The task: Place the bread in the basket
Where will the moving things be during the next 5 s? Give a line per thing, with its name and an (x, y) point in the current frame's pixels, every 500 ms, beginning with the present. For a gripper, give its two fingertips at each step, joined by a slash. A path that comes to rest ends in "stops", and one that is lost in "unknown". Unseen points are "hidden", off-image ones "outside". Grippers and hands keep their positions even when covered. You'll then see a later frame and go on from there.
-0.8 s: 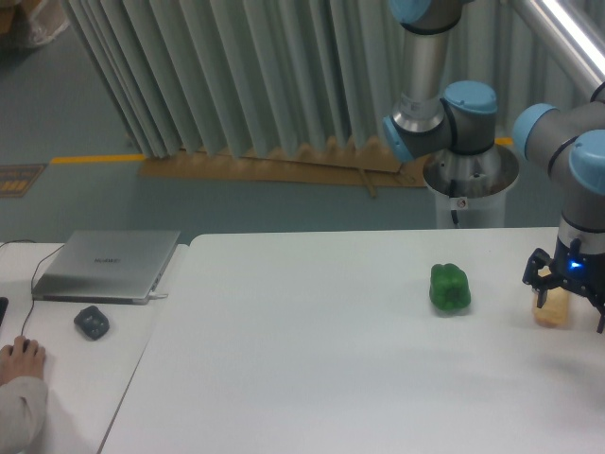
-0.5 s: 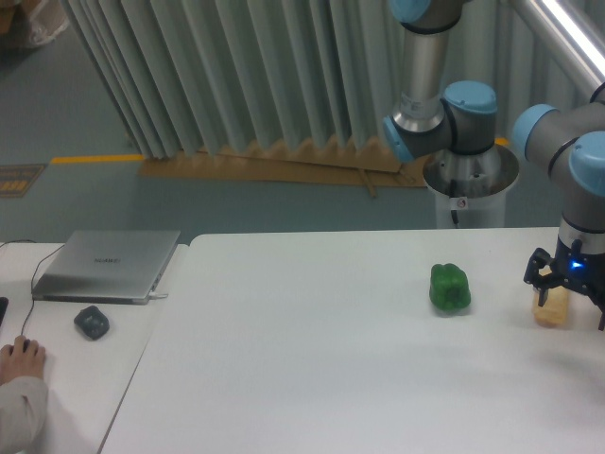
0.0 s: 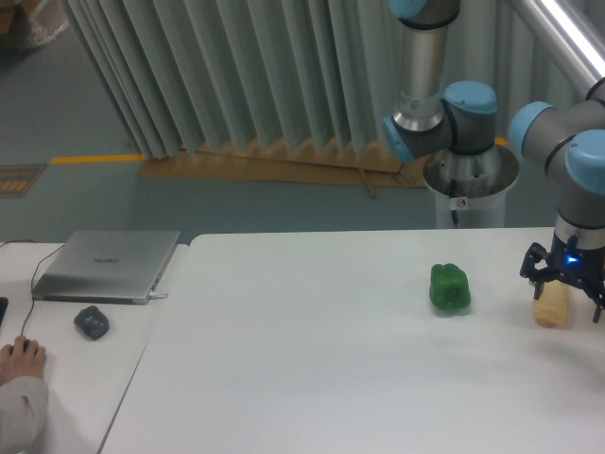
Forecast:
gripper: (595, 319)/(539, 297) (597, 302)/(541, 285) (574, 288)/(523, 271) (588, 298)/(535, 280) (580, 303)/(530, 284) (568, 308)/(523, 289) (558, 298)/(541, 291) (584, 280)/(569, 274) outside outside outside

